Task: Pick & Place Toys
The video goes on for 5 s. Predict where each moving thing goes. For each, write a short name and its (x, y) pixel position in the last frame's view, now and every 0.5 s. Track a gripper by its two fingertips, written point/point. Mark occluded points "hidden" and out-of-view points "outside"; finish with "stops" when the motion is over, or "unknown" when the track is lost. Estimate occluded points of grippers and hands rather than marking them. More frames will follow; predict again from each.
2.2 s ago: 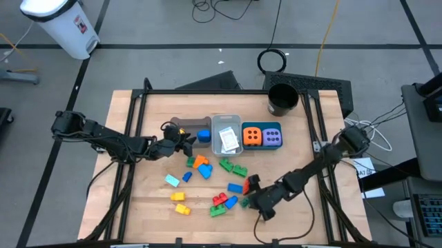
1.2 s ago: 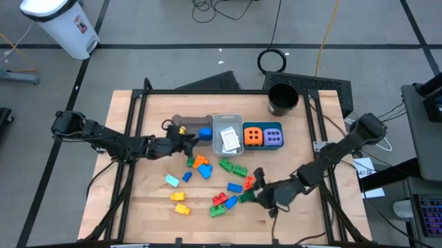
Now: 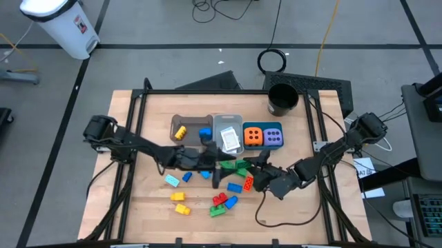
long green block: (242, 164) (241, 162) (238, 157) (235, 151) (209, 136) (193, 130) (188, 132) (186, 136) hidden hidden hidden
robot's left gripper: (237, 158)/(238, 170) (238, 155)/(242, 167) (239, 156)/(241, 161) (233, 150)/(235, 154) (203, 132)/(206, 135) (191, 129)/(194, 130) (187, 129)/(193, 131) (192, 131)/(201, 136) stops
robot's right gripper: (244, 164)/(244, 159) (241, 163)/(242, 157) (241, 162)/(242, 156) (245, 162)/(249, 152) (252, 165)/(257, 151) (250, 162)/(254, 149) (250, 162)/(254, 149) (252, 185)/(250, 172) (258, 191)/(255, 179) (254, 191)/(252, 179) (255, 191)/(253, 185)

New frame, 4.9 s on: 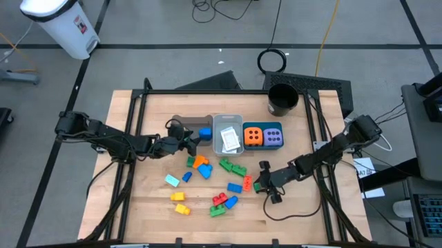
small green block: (257, 186) (255, 186) (251, 174) (252, 167) (252, 165) (240, 156) (210, 135) (191, 130) (193, 132) stops
robot's left gripper: (194, 132)/(202, 137) (207, 140)/(210, 148) (220, 149)/(221, 160) (251, 157)/(254, 170) (255, 158)/(258, 168) (251, 156)/(253, 162) (211, 132)/(215, 136) (191, 130)/(196, 131) (189, 130)/(198, 132) (196, 128)/(204, 132) (197, 128)/(205, 132)
robot's right gripper: (255, 191)/(253, 184) (254, 194)/(251, 187) (248, 179)/(247, 172) (249, 169)/(250, 163) (249, 167)/(251, 161) (251, 166)/(254, 156) (256, 167)/(261, 155) (254, 166)/(259, 153) (254, 166)/(258, 153) (252, 181)/(253, 167) (242, 183)/(242, 171)

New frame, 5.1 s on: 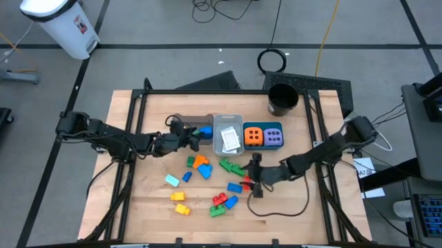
red-orange brick: (247, 183) (247, 183) (252, 182) (257, 181) (259, 181) (259, 181) (258, 181) stops
green arch block: (239, 170) (238, 169) (237, 165) (237, 161) (237, 160) (237, 160) (237, 163) (238, 172) (241, 180) stops
green arch block: (226, 164) (226, 164) (219, 162) (213, 160) (208, 162) stops
sky-blue stepped block: (205, 171) (205, 171) (200, 176) (195, 181) stops
small green block: (191, 162) (191, 162) (183, 161) (176, 161) stops
small blue block: (187, 176) (187, 176) (183, 177) (178, 178) stops
robot's right gripper: (239, 182)/(240, 170) (236, 178)/(237, 166) (240, 179)/(241, 168) (240, 177)/(241, 170) (240, 175)/(240, 171) (238, 167)/(240, 156) (239, 168)/(240, 158) (244, 185)/(242, 176) (260, 188)/(260, 175) (258, 186)/(261, 174) (255, 183)/(259, 172)

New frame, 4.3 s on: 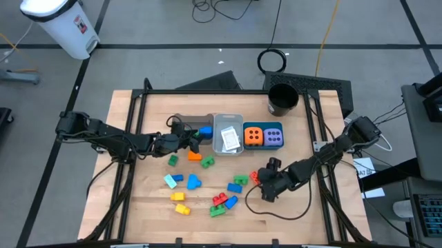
red-orange brick: (256, 178) (257, 178) (257, 177) (258, 173) (252, 163) (245, 162) (244, 161) (244, 160) (234, 139) (206, 131) (189, 127)
robot's left gripper: (198, 131)/(206, 135) (198, 131)/(206, 134) (198, 131)/(205, 135) (199, 130)/(206, 134) (206, 136)/(211, 143) (229, 147)/(233, 155) (244, 156)/(248, 166) (245, 158)/(247, 162) (234, 140)/(236, 143) (199, 126)/(202, 128) (188, 126)/(192, 127)
robot's right gripper: (259, 186)/(261, 174) (256, 185)/(259, 174) (256, 182)/(258, 174) (259, 178)/(260, 172) (251, 164)/(251, 158) (245, 163)/(246, 157) (245, 162)/(246, 156) (244, 162)/(245, 156) (247, 168)/(249, 156) stops

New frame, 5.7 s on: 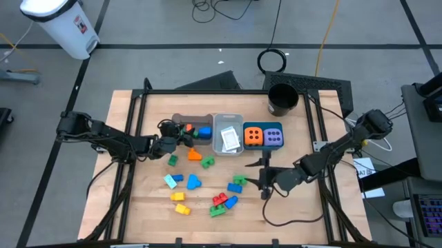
green arch block: (240, 180) (240, 179) (240, 178) (240, 178) (241, 177) (241, 176) (240, 175) (240, 174) (244, 171) (246, 165) (247, 161)
robot's left gripper: (185, 125)/(195, 128) (186, 126)/(196, 129) (188, 126)/(198, 129) (189, 126)/(198, 129) (198, 129)/(203, 135) (197, 129)/(203, 135) (197, 129)/(203, 135) (197, 129)/(203, 135) (202, 133)/(206, 140) (218, 146)/(221, 159) (239, 149)/(243, 162)
robot's right gripper: (245, 177)/(245, 165) (241, 182)/(241, 172) (241, 182)/(241, 173) (242, 183)/(241, 176) (245, 179)/(245, 177) (243, 183)/(243, 171) (240, 182)/(241, 168) (240, 178)/(240, 171) (244, 175)/(244, 168) (246, 168)/(247, 160) (246, 164)/(248, 157)

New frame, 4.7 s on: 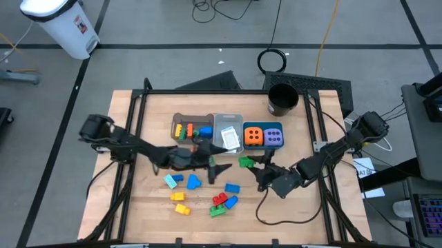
green arch block: (247, 162) (247, 160) (245, 161) (244, 161) (244, 161) (241, 158) (226, 147) (215, 139) (209, 136) (204, 134) (200, 132)
robot's left gripper: (229, 150)/(232, 164) (240, 150)/(244, 161) (240, 151)/(245, 161) (240, 152)/(244, 163) (247, 157)/(251, 169) (250, 159)/(252, 164) (244, 152)/(247, 157) (207, 133)/(210, 136) (195, 128)/(203, 131) stops
robot's right gripper: (246, 164)/(248, 157) (247, 162)/(249, 155) (244, 163)/(246, 157) (244, 163)/(246, 156) (244, 163)/(246, 156) (244, 163)/(246, 157) (245, 169)/(249, 156) (248, 168)/(253, 155) (246, 167)/(250, 154) (246, 169)/(249, 156) (237, 193)/(236, 180)

